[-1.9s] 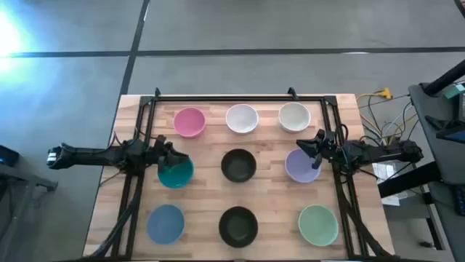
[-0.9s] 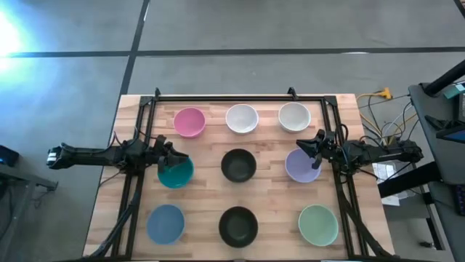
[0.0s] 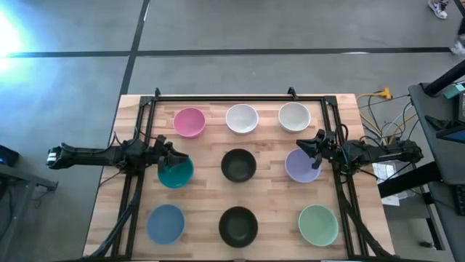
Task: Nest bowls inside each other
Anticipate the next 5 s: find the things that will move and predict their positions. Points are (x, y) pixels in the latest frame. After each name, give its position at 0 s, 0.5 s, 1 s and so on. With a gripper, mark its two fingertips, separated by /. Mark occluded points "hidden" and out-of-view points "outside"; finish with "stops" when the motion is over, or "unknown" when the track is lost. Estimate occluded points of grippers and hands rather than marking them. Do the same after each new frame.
robot's left gripper: (190, 159)/(190, 161) (190, 159)/(190, 161) (190, 159)/(190, 161) (190, 159)/(190, 161) (190, 159)/(190, 161) (190, 155)/(190, 157) (188, 145)/(187, 146) (169, 133)/(168, 138) (199, 122)/(200, 128) (204, 127)/(206, 132) (193, 127)/(195, 132)
robot's right gripper: (296, 142)/(296, 141) (297, 141)/(297, 140) (296, 141)/(297, 140) (296, 141)/(297, 140) (296, 141)/(297, 140) (297, 140)/(297, 139) (303, 135)/(303, 134) (330, 135)/(329, 134) (274, 128)/(275, 126) (262, 130)/(262, 129) (282, 118)/(286, 110)

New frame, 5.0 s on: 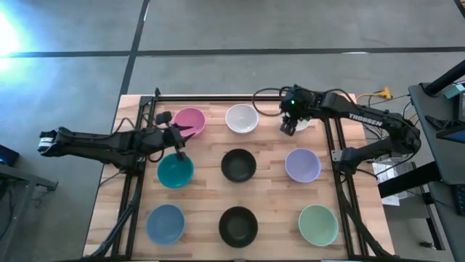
off-white bowl: (294, 117) (294, 117) (294, 117) (294, 117) (286, 118) (271, 122) (254, 140) (239, 156) (237, 159) (239, 161) (239, 163)
robot's right gripper: (282, 118)/(286, 110) (283, 124)/(287, 118) (283, 129)/(287, 123) (286, 132)/(288, 128) (289, 129)/(289, 129) (271, 140)/(271, 140) (258, 172)/(258, 172) (249, 173)/(249, 173) (248, 175)/(248, 175) (250, 177)/(250, 177) (250, 178)/(250, 178)

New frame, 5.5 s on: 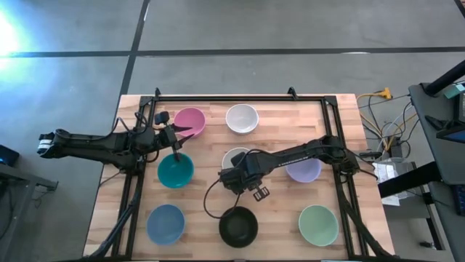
white bowl: (242, 119) (242, 119) (242, 119) (242, 119) (242, 119) (242, 119) (242, 119) (247, 114) (249, 116) (244, 135) (238, 156)
robot's right gripper: (249, 181)/(247, 178) (249, 179)/(248, 178) (250, 179)/(250, 179) (249, 158)/(249, 158) (248, 123)/(248, 123) (252, 122)/(252, 120) (251, 128)/(249, 122) (253, 130)/(252, 126) (256, 127)/(256, 127) (248, 157)/(248, 157) (247, 172)/(247, 172)

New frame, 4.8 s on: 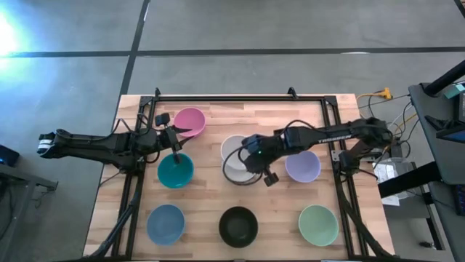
white bowl: (238, 152) (238, 162) stops
robot's left gripper: (193, 130)/(194, 135) (193, 130)/(194, 134) (193, 130)/(194, 134) (193, 130)/(194, 135) (193, 130)/(194, 135) (193, 130)/(194, 135) (193, 130)/(194, 135) (193, 130)/(194, 135) (192, 143)/(193, 147) (187, 153)/(187, 157) (184, 147)/(183, 152)
robot's right gripper: (247, 170)/(247, 170) (248, 178)/(248, 178) (247, 179)/(247, 179) (248, 180)/(246, 176) (247, 178)/(247, 178) (246, 179)/(246, 179) (243, 181)/(243, 181) (243, 181)/(243, 181) (245, 178)/(245, 178) (260, 172)/(260, 172) (268, 166)/(268, 166)

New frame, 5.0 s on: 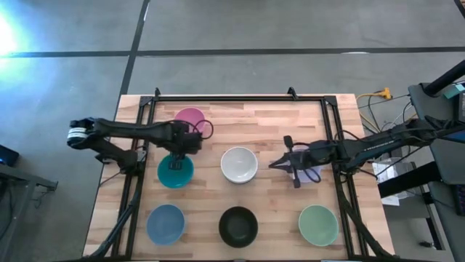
teal bowl: (175, 170) (175, 170) (175, 170) (176, 171) (179, 170) (202, 153) (225, 153) (238, 158) (238, 163) stops
robot's left gripper: (184, 147)/(183, 152) (184, 149)/(183, 153) (185, 151)/(183, 155) (185, 156)/(183, 160) (185, 157)/(184, 157) (203, 137)/(203, 137) (231, 132)/(231, 132) (242, 143)/(242, 143) (237, 152)/(237, 152) (236, 148)/(236, 151) (234, 136)/(233, 144)
robot's right gripper: (268, 166)/(268, 166) (268, 167)/(268, 167) (268, 167)/(268, 167) (268, 167)/(268, 167) (268, 167)/(268, 167) (269, 168)/(269, 167) (271, 167)/(271, 167) (276, 160)/(276, 160) stops

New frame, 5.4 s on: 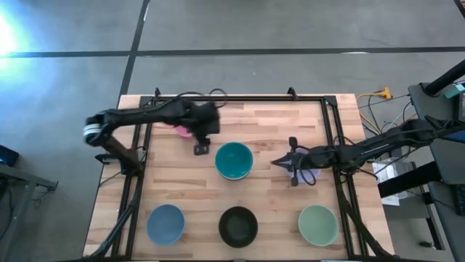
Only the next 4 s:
pink bowl: (190, 123) hidden (190, 123) (188, 121) (217, 138) (245, 147) (245, 149) stops
robot's left gripper: (211, 132)/(211, 141) (190, 128)/(191, 136) (189, 131)/(191, 139) (186, 137)/(186, 137) (212, 154)/(212, 154) (234, 160)/(234, 160) (232, 164)/(232, 164) stops

